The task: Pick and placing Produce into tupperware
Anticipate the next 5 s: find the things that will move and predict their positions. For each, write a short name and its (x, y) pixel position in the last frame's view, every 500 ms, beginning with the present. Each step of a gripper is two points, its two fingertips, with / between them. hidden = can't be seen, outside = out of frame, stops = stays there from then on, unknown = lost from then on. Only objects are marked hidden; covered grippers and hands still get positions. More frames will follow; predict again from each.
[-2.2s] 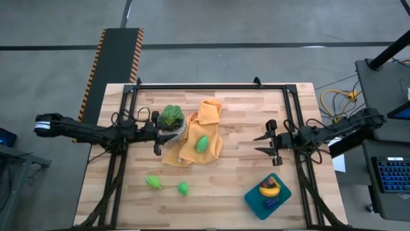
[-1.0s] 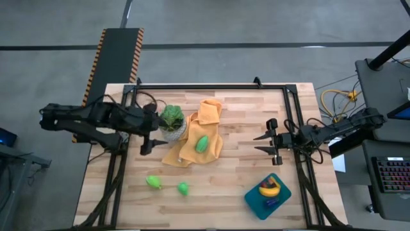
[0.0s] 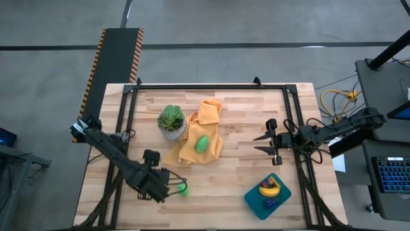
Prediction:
light green toy fruit: hidden (153, 182) (153, 182) (153, 182) (154, 182) (156, 182) (157, 182) (157, 182) (160, 182) (165, 181) (184, 182)
robot's left gripper: (154, 168)/(151, 182) (154, 177)/(149, 190) (155, 177)/(148, 189) (156, 176)/(149, 187) (157, 175)/(151, 185) (161, 174)/(155, 184) (160, 174)/(155, 183) (161, 175)/(156, 182) (162, 176)/(157, 183) (168, 176)/(165, 184) (188, 176)/(187, 186)

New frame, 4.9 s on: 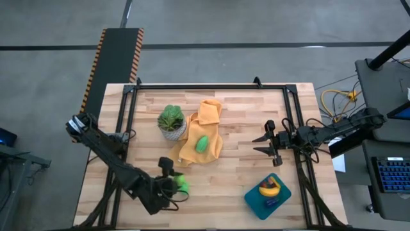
light green toy fruit: (178, 181) (207, 185) (230, 189) (247, 201) (254, 199) (255, 197) (255, 201) (256, 202) (255, 200) (254, 197) (254, 195)
robot's left gripper: (183, 175)/(182, 185) (212, 180)/(209, 190) (235, 185)/(231, 195) (255, 201)/(249, 211) (260, 195)/(254, 204) (259, 195)/(254, 204) (261, 199)/(256, 208) (261, 201)/(256, 210) (261, 197)/(256, 206) (261, 196)/(255, 208) (262, 193)/(255, 206)

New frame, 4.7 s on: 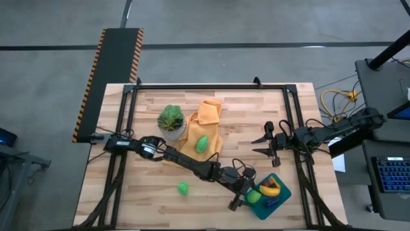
small green toy vegetable: (183, 189) (183, 189) (183, 189) (183, 189) (183, 189) (183, 189) (183, 189) (183, 189) (183, 189) (186, 188) (200, 188)
robot's left gripper: (262, 195)/(255, 208) (256, 183)/(250, 196) (226, 163)/(223, 177) (200, 167)/(198, 181) (186, 178)/(182, 191) (185, 182)/(178, 194) (188, 186)/(179, 195) (190, 185)/(181, 192) (189, 187)/(182, 191) (190, 185)/(183, 189) (207, 184)/(202, 190)

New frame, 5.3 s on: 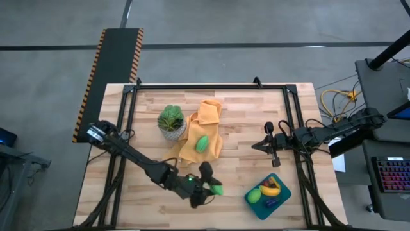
small green toy vegetable: (216, 189) (235, 196) (252, 203) (256, 207) (255, 205) (254, 204) (258, 205) (261, 208) stops
robot's left gripper: (222, 184)/(218, 192) (239, 186)/(236, 194) (259, 201)/(254, 209) (263, 205)/(257, 213) (261, 202)/(256, 210) (260, 201)/(255, 209) (259, 201)/(253, 209) (261, 199)/(254, 211) (251, 170)/(246, 183) (218, 135)/(222, 148) (203, 134)/(210, 144)

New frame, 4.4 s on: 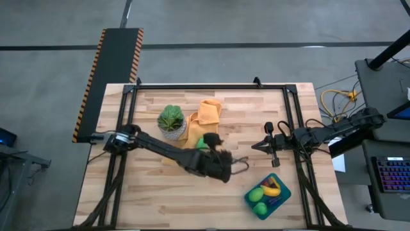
ribbed green toy gourd: (202, 144) hidden hidden hidden hidden hidden hidden hidden (240, 178) (249, 189) (259, 200)
robot's left gripper: (223, 140)/(225, 153) (201, 133)/(209, 143) (198, 136)/(206, 146) (197, 138)/(205, 148) (198, 140)/(204, 147) (199, 140)/(203, 146) (203, 139)/(208, 146) (228, 160)/(230, 169) (243, 175)/(242, 185) (257, 188)/(255, 198) (261, 197)/(258, 206)

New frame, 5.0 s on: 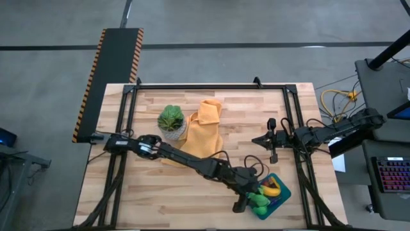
robot's left gripper: (261, 197)/(258, 206) (261, 196)/(258, 205) (261, 196)/(258, 205) (261, 194)/(258, 206) (259, 183)/(255, 195) (220, 147)/(219, 153) (170, 133)/(170, 133) stops
robot's right gripper: (252, 140)/(252, 140) (252, 140)/(252, 140) (252, 140)/(252, 140) (252, 140)/(252, 140) (252, 140)/(252, 140) (252, 140)/(252, 140) (256, 151)/(256, 151) (255, 135)/(255, 135) (261, 125)/(261, 125) (256, 132)/(256, 132) (257, 138)/(257, 138)

